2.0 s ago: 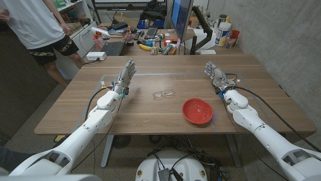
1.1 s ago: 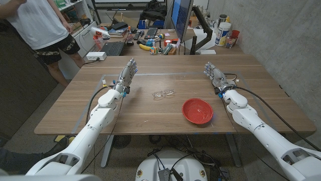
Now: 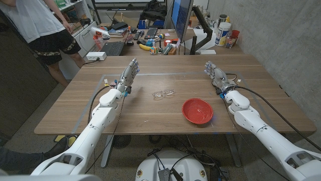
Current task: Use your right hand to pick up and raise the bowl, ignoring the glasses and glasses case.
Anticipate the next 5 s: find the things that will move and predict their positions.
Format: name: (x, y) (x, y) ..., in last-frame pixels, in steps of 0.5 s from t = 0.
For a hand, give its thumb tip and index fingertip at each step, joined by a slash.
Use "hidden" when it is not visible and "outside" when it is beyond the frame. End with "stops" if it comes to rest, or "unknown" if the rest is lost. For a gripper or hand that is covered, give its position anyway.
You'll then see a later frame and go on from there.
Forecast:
right robot hand: (210, 70)/(209, 61) (211, 70)/(209, 61) (211, 69)/(210, 60) (212, 69)/(209, 60) (213, 69)/(209, 60) (213, 70)/(209, 61) (214, 70)/(209, 61) (215, 71)/(210, 62) (215, 72)/(211, 63) (216, 72)/(212, 64) (217, 74)/(213, 65)
human hand on the left: (13, 2)/(16, 6) (9, 1)/(12, 4) (10, 2)/(14, 5) (15, 4)/(20, 9) (32, 0)/(40, 1) (19, 0)/(26, 1) stops

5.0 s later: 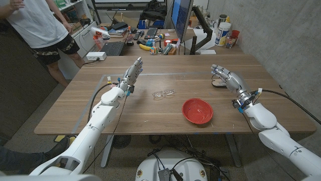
right robot hand: (217, 74)/(213, 65) (217, 75)/(213, 67) (217, 76)/(212, 68) (216, 76)/(210, 69) (214, 77)/(209, 70) (212, 79)/(208, 71) (211, 80)/(207, 72) (212, 82)/(209, 74) (214, 85)/(211, 76) (216, 89)/(212, 78) (218, 93)/(214, 80)
human hand on the left: (18, 0)/(24, 2) (20, 0)/(26, 1) (21, 0)/(27, 2) (20, 0)/(27, 2) (21, 1)/(26, 3) (24, 2)/(26, 6) (27, 3)/(26, 9) (28, 4)/(27, 9) (27, 5)/(27, 10) (24, 6)/(26, 11) (26, 8)/(27, 14)

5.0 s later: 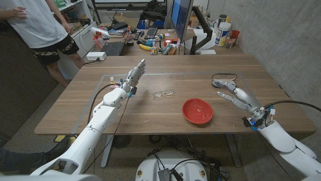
right robot hand: (218, 93)/(214, 80) (217, 97)/(213, 83) (217, 102)/(213, 87) (215, 106)/(210, 90) (213, 109)/(209, 93) (212, 114)/(207, 96) (211, 118)/(206, 99) (209, 122)/(203, 103) (207, 124)/(199, 105) (205, 125)/(197, 106) (205, 126)/(196, 107)
human hand on the left: (26, 8)/(27, 14) (25, 6)/(29, 10) (30, 6)/(37, 10) (39, 1)/(44, 4) (35, 4)/(36, 9) (34, 4)/(36, 9) (34, 6)/(36, 11) (32, 2)/(34, 9) (33, 3)/(35, 9) (33, 4)/(36, 10) (34, 5)/(35, 12)

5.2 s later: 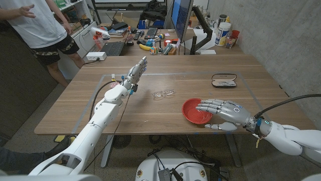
right robot hand: (205, 126)/(196, 108) (204, 127)/(195, 109) (204, 127)/(195, 110) (204, 127)/(195, 111) (205, 127)/(196, 111) (206, 127)/(197, 111) (206, 127)/(197, 113) (205, 128)/(197, 115) (204, 129)/(196, 117) stops
human hand on the left: (34, 5)/(34, 14) (33, 6)/(34, 13) (31, 7)/(34, 13) (30, 8)/(35, 12) (31, 6)/(37, 10) (28, 1)/(33, 5) (32, 1)/(35, 6) (32, 1)/(36, 4) (31, 0)/(36, 1) (32, 1)/(38, 3) (32, 1)/(39, 4)

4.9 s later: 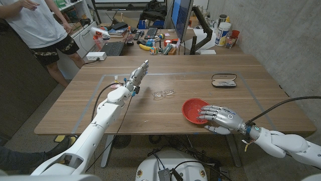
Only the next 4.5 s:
red bowl: (197, 111) (197, 111) (194, 110) (194, 107) (195, 105) (195, 101) (195, 97) (195, 92) (195, 88) (195, 83)
right robot hand: (204, 127)/(197, 118) (205, 124)/(198, 118) (204, 122)/(197, 118) (203, 120)/(197, 117) (203, 118)/(198, 115) (203, 114)/(198, 112) (204, 110)/(198, 108) (204, 106)/(198, 104) (204, 102)/(198, 100) (205, 99)/(198, 96)
human hand on the left: (33, 2)/(40, 5) (30, 0)/(36, 2) (27, 0)/(33, 2) (22, 0)/(26, 2) (16, 0)/(20, 2) (17, 0)/(22, 3) (20, 0)/(25, 4) (21, 0)/(26, 5) (15, 0)/(20, 4) (9, 0)/(14, 3)

